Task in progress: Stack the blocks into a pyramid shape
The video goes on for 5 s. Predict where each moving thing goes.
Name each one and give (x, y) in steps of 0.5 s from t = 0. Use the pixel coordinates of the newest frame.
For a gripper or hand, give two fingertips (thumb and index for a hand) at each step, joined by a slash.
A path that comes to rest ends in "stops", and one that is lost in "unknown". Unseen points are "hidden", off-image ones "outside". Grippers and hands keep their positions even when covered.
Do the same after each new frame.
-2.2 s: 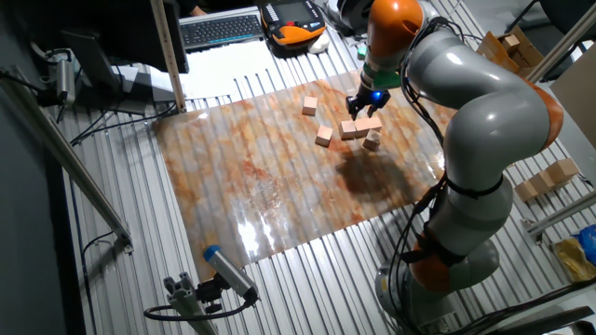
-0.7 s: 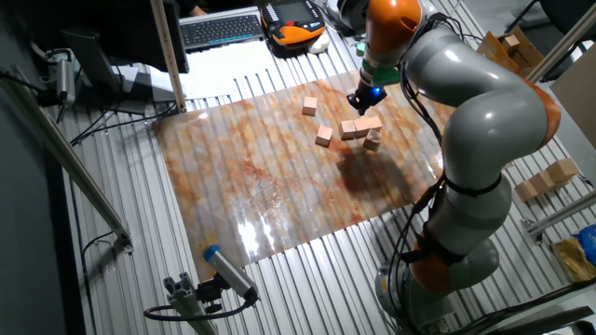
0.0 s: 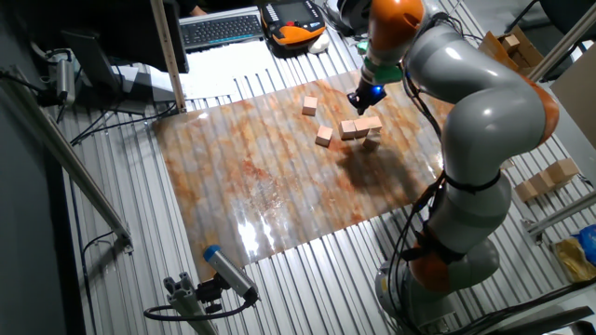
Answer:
human hand: (205, 14)/(198, 16) (205, 14)/(198, 16) (205, 14)/(198, 16) (205, 14)/(198, 16) (205, 14)/(198, 16) (205, 14)/(198, 16) (205, 14)/(198, 16) (205, 14)/(198, 16) (205, 14)/(198, 16) (208, 11)/(202, 15) (213, 5)/(210, 9)
gripper: (359, 112)/(359, 112) (359, 112)/(359, 112) (359, 113)/(359, 113) (359, 114)/(359, 114) (360, 117)/(360, 117) (362, 120)/(362, 120) (364, 123)/(364, 123) (367, 126)/(367, 126) stops

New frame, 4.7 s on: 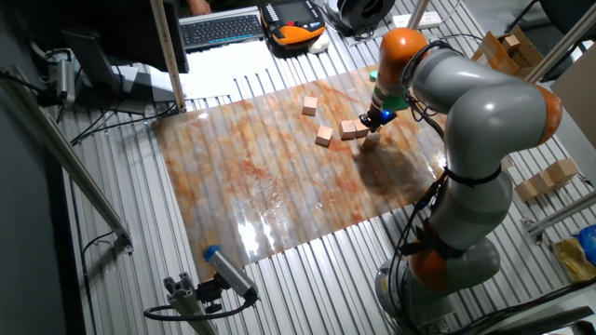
human hand: (210, 8)/(204, 14) (215, 3)/(213, 6) (220, 7)/(215, 12) stops

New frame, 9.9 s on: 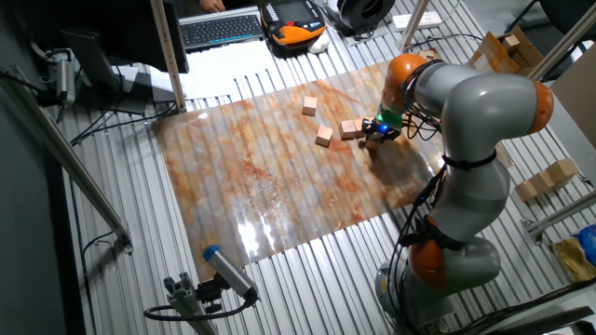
small wooden cube: (373, 140) (375, 141) (376, 141) (377, 140) (377, 135) (374, 128) (371, 123) stops
gripper: (366, 137)/(378, 141) (367, 138)/(379, 141) (369, 138)/(381, 140) (369, 138)/(382, 139) (369, 134)/(381, 132) (366, 128)/(378, 126) (363, 124)/(375, 122) stops

